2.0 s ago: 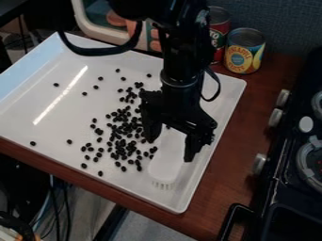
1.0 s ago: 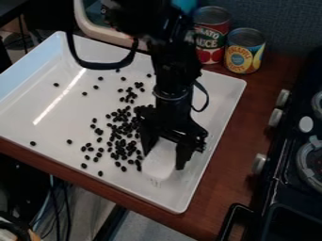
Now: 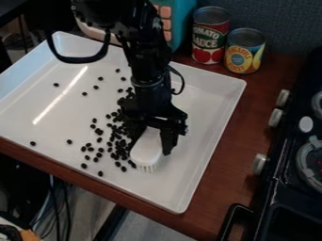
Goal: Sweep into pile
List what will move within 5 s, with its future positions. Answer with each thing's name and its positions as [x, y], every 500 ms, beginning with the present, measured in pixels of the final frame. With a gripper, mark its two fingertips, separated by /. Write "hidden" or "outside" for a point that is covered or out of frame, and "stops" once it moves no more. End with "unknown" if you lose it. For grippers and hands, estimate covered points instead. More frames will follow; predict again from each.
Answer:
white scrub brush: [150, 143] [131, 132] [108, 119] [91, 107] [80, 108] [102, 83] [143, 115] [161, 147] [151, 160] [135, 159] [119, 153]
black beans: [119, 128] [111, 125] [99, 119] [90, 116] [88, 116] stops
gripper: [131, 144]/[166, 155] [112, 136]/[147, 143] [92, 120]/[124, 127] [76, 108]/[106, 114] [63, 108]/[95, 113] [86, 86]/[121, 88] [124, 117]/[163, 121] [143, 149]/[180, 156] [134, 161]/[170, 171] [118, 159]/[154, 170] [102, 152]/[138, 163]

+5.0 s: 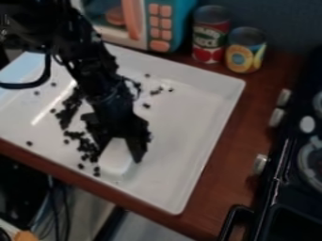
white scrub brush: [119, 153] [104, 148] [82, 143] [86, 130] [91, 116] [114, 114] [149, 120] [166, 122] [183, 111] [183, 99] [165, 89]
black beans: [86, 116] [84, 116] [79, 115] [79, 115] [79, 115] [79, 115] [79, 115] [79, 115] [82, 114] [88, 111] [88, 111]
white tray: [112, 114] [112, 114] [112, 114] [112, 114] [112, 114] [112, 114] [112, 114] [113, 114] [115, 113] [120, 109] [120, 109]
gripper: [102, 152]/[138, 163] [85, 147]/[123, 157] [64, 140]/[100, 150] [69, 127]/[104, 140] [74, 113]/[108, 129] [96, 112]/[131, 127] [131, 117]/[167, 130] [150, 120]/[184, 131] [167, 113]/[199, 120] [169, 101]/[200, 105] [150, 92]/[181, 95]

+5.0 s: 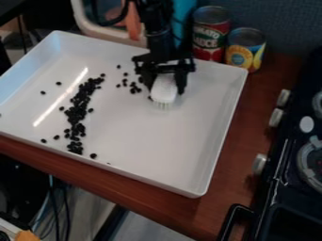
white scrub brush: [165, 89] [150, 85] [136, 78] [128, 75] [118, 77] [109, 85] [109, 87] [110, 89] [119, 82] [131, 72] [137, 66]
black beans: [88, 111] [86, 111] [84, 110] [83, 110] [81, 111] [78, 113] [75, 115] [72, 116] [75, 115] [80, 112] [84, 111]
white tray: [120, 109] [120, 109] [120, 109] [120, 109] [120, 109] [120, 109] [120, 109] [120, 109] [122, 107] [125, 104] [127, 103]
gripper: [150, 92]/[181, 95] [135, 90]/[166, 89] [122, 87]/[152, 80] [117, 87]/[143, 74] [109, 90]/[131, 69] [101, 98]/[122, 76] [100, 98]/[124, 80] [99, 99]/[126, 84] [109, 91]/[135, 78] [121, 82]/[146, 70] [128, 75]/[151, 63]

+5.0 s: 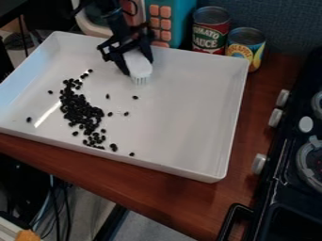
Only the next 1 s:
white scrub brush: [137, 66] [124, 65] [118, 71]
gripper: [128, 75]/[151, 63] [115, 75]/[139, 61] [109, 80]/[133, 67]

